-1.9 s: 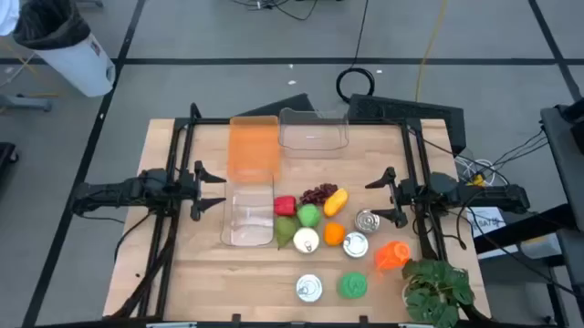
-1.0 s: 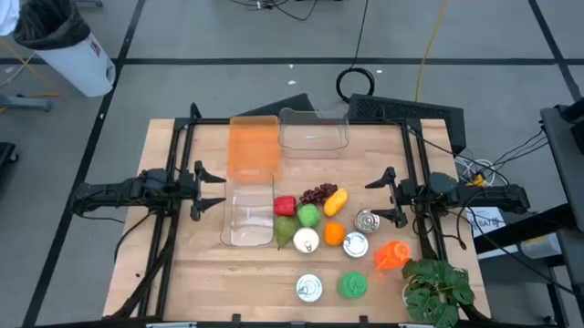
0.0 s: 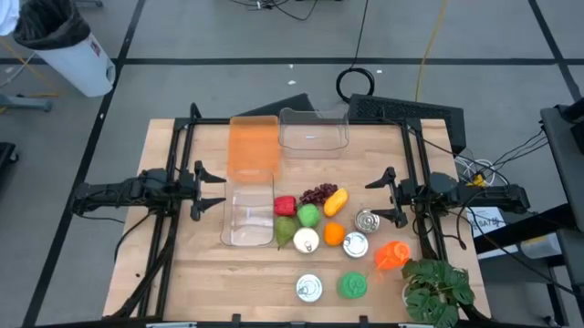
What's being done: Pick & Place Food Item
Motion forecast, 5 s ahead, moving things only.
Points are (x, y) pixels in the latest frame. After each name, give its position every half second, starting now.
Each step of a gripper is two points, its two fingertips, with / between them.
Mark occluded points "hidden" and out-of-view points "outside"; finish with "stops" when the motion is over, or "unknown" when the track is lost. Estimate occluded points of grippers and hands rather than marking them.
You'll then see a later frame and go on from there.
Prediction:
robot's right gripper: (367, 213)/(363, 191) (367, 213)/(363, 191) (367, 213)/(363, 191) (367, 213)/(363, 191) (371, 211)/(366, 188) (396, 197)/(381, 178) (390, 189)/(378, 172) (395, 210)/(377, 190) (377, 240)/(386, 224) (389, 257)/(408, 245) (395, 259)/(414, 247)

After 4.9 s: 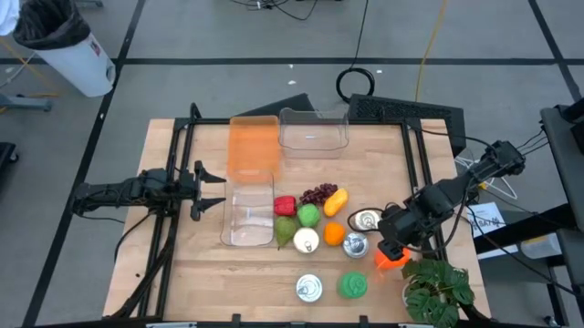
orange squeeze bottle: (391, 256) (391, 256) (390, 256) (386, 252) (371, 229) (344, 203) (317, 177) (311, 181) (305, 184) stops
robot's left gripper: (227, 182)/(226, 199) (227, 182)/(226, 199) (227, 182)/(226, 199) (227, 182)/(226, 199) (227, 182)/(226, 199) (226, 178)/(227, 196) (220, 164)/(219, 179) (233, 160)/(235, 176) (282, 169)/(283, 189) (302, 174)/(301, 194) (303, 172)/(302, 190)
robot's right gripper: (394, 259)/(413, 247) (393, 260)/(409, 249) (394, 260)/(406, 251) (396, 257)/(406, 249) (394, 231)/(399, 222) (364, 209)/(367, 194) (339, 193)/(342, 179) (326, 183)/(329, 170) (314, 188)/(315, 174) stops

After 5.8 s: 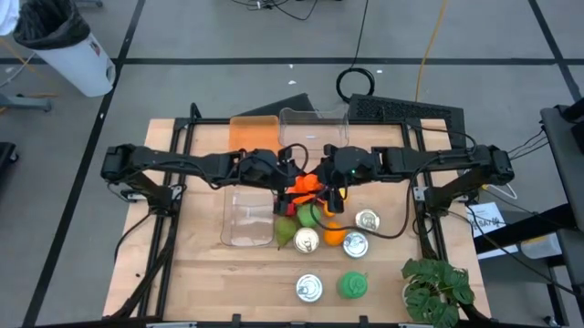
orange squeeze bottle: (303, 189) (309, 189) (324, 189) (331, 187) (325, 185) (311, 178) (302, 171) (302, 170) (301, 170) (298, 167) (281, 148)
robot's left gripper: (309, 177)/(308, 195) (311, 176)/(310, 192) (312, 181)/(311, 190) (312, 181)/(310, 194) (306, 172)/(305, 194) (287, 159)/(289, 182) (290, 165)/(292, 187) (294, 164)/(295, 188) (303, 165)/(304, 188) (302, 169)/(303, 181) (277, 146)/(280, 156)
robot's right gripper: (308, 190)/(307, 175) (306, 191)/(305, 176) (305, 192)/(304, 177) (304, 191)/(303, 176) (299, 188)/(299, 173) (289, 186)/(289, 170) (293, 169)/(295, 152) (294, 171)/(295, 154) (290, 175)/(291, 158) (289, 177)/(289, 158) (309, 172)/(311, 150)

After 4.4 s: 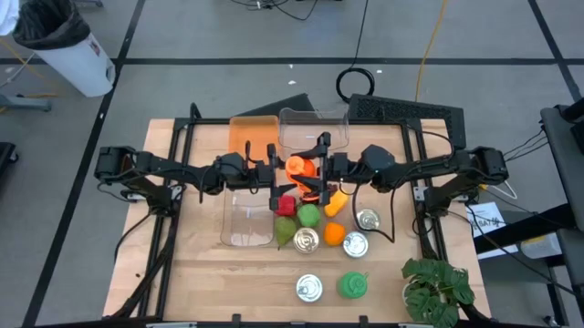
orange squeeze bottle: (300, 170) (289, 155) (249, 122) (252, 129) (254, 135) (259, 143) (261, 147) (259, 153) (261, 154) (261, 156) (262, 159)
robot's left gripper: (303, 168)/(304, 183) (283, 151)/(285, 163) (246, 124)/(251, 131) (248, 131)/(252, 138) (251, 135)/(255, 142) (255, 144)/(258, 151) (259, 145)/(261, 154) (257, 150)/(257, 159) (255, 148)/(254, 157) (256, 152)/(255, 160) (251, 160)/(248, 170)
robot's right gripper: (289, 176)/(290, 158) (304, 171)/(307, 149) (305, 177)/(307, 156) (288, 145)/(295, 128) (271, 135)/(276, 120) (271, 137)/(276, 123) (267, 151)/(269, 136) (264, 165)/(264, 149) (264, 178)/(264, 155) (256, 175)/(256, 156) (258, 169)/(258, 158)

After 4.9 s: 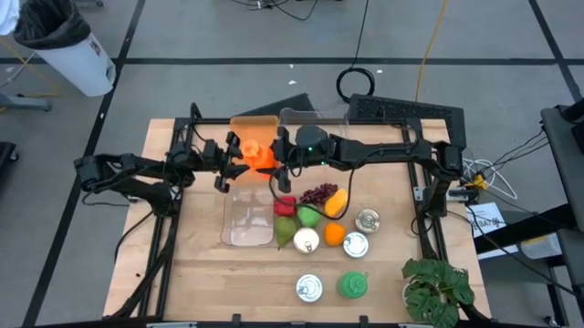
orange squeeze bottle: (261, 158) (266, 166) (270, 174) (271, 175) (270, 174) (271, 174) (271, 172) (274, 165) (276, 161) (268, 152) (255, 134)
robot's left gripper: (254, 157)/(252, 166) (244, 154)/(242, 163) (252, 146)/(252, 168) (260, 154)/(257, 181) (265, 155)/(264, 181) (266, 160)/(265, 181) (266, 161)/(266, 175) (256, 150)/(258, 165) (258, 148)/(260, 163) (257, 148)/(259, 163) (241, 126)/(247, 138)
robot's right gripper: (257, 169)/(257, 156) (264, 171)/(265, 161) (270, 179)/(270, 169) (270, 183)/(270, 172) (270, 183)/(270, 173) (270, 183)/(270, 173) (270, 183)/(270, 173) (278, 175)/(278, 162) (281, 172)/(281, 157) (282, 174)/(283, 152) (306, 173)/(306, 147)

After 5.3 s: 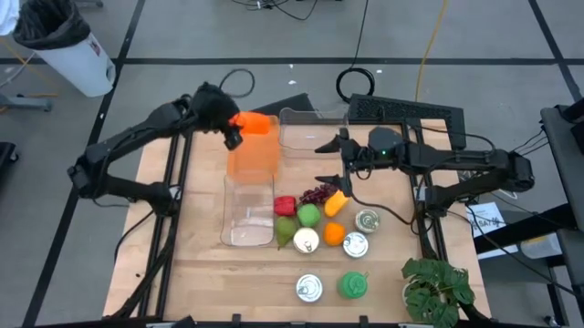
robot's left gripper: (234, 116)/(241, 126) (233, 111)/(240, 121) (232, 116)/(238, 125) (233, 114)/(240, 124) (231, 112)/(241, 126) (226, 96)/(238, 112) (229, 104)/(238, 123) (233, 133)/(240, 153) (247, 149)/(250, 170) stops
robot's right gripper: (314, 176)/(314, 151) (315, 174)/(316, 150) (315, 174)/(316, 150) (315, 175)/(316, 150) (315, 175)/(316, 151) (315, 175)/(317, 150) (344, 197)/(345, 171) (381, 254)/(369, 227) (391, 294)/(372, 267) (375, 305)/(359, 277) (370, 302)/(357, 277)

